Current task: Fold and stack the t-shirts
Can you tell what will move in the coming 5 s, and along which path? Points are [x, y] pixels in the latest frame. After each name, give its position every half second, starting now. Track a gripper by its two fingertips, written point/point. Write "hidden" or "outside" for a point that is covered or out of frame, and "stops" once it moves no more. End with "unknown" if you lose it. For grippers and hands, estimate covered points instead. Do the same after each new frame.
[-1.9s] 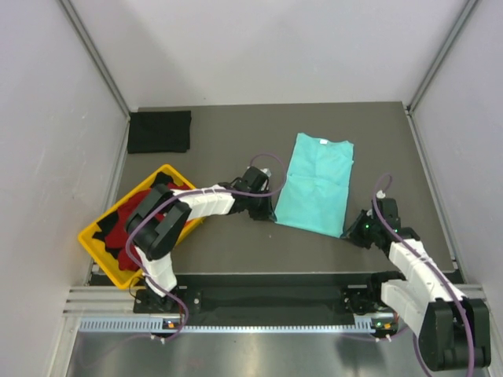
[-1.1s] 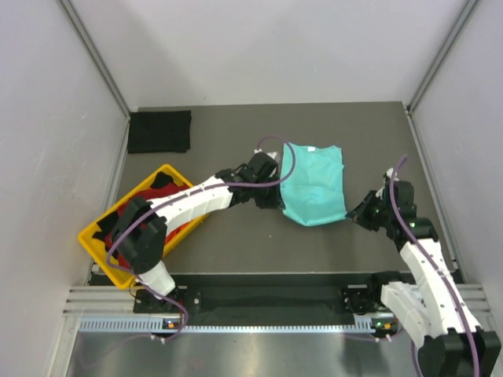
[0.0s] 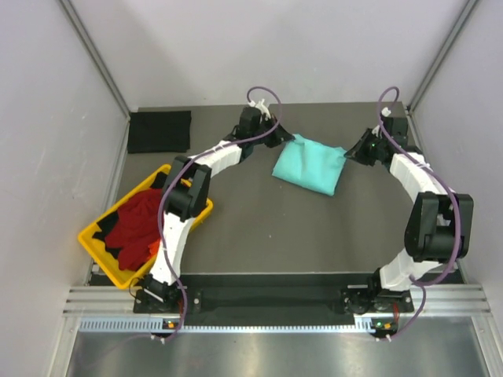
turquoise t-shirt: [310, 164] [314, 155] [314, 157] [314, 157] [312, 161] [307, 173] [307, 177] stops
robot's left gripper: [294, 137]/[294, 137] [299, 121]/[300, 121] [278, 128]/[285, 126] [274, 153]/[281, 152] [279, 161]/[279, 161] [273, 184]/[273, 184] [270, 164]/[275, 163] [288, 159]/[291, 159] [281, 152]/[285, 152] [268, 155]/[275, 154] [267, 190]/[274, 190]
robot's right gripper: [346, 155]/[346, 155] [349, 145]/[350, 145] [353, 146]/[360, 152] [341, 171]/[345, 174] [335, 180]/[336, 181] [334, 194]/[334, 194] [334, 197]/[338, 200] [335, 192]/[340, 195] [336, 199]/[336, 199] [337, 190]/[342, 193] [324, 197]/[330, 200]

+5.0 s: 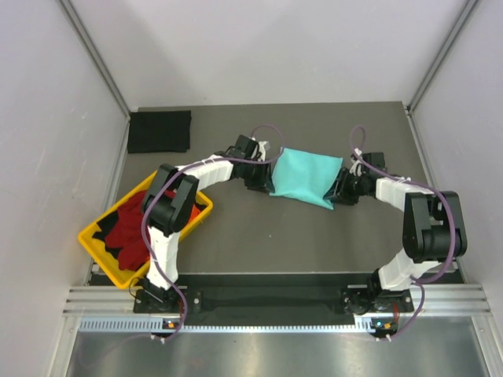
turquoise t-shirt: [307, 177] [307, 177] [307, 177] [307, 177] [306, 177] [305, 177] [276, 158] [231, 138] [198, 129] [180, 128] [169, 125]
robot's left gripper: [267, 191]/[274, 191] [266, 189]/[266, 189] [265, 166]/[277, 166] [274, 168]/[284, 168] [282, 171]/[286, 171] [281, 171]/[281, 171] [257, 150]/[257, 150] [208, 127]/[208, 127] [182, 116]/[182, 116] [159, 118]/[159, 118] [146, 113]/[146, 113]
robot's right gripper: [324, 197]/[331, 200] [331, 199]/[331, 199] [326, 190]/[338, 194] [325, 184]/[341, 190] [324, 184]/[340, 190] [324, 185]/[340, 190] [323, 183]/[339, 189] [322, 179]/[337, 185] [319, 179]/[334, 186] [318, 176]/[332, 182] [318, 175]/[332, 181]

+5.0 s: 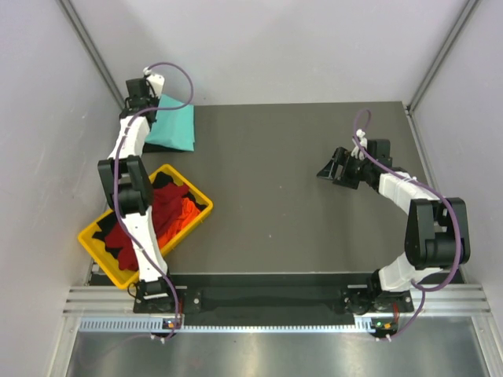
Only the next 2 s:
turquoise t-shirt: [168, 125] [161, 126] stops
robot's left gripper: [146, 113]/[146, 113] [130, 114]/[137, 115] [146, 107]/[165, 107] [226, 157]/[248, 163] [221, 170]/[242, 175]
robot's right gripper: [318, 175]/[332, 181] [318, 175]/[333, 181] [318, 171]/[335, 177] [326, 167]/[348, 170] [331, 181]/[353, 185]

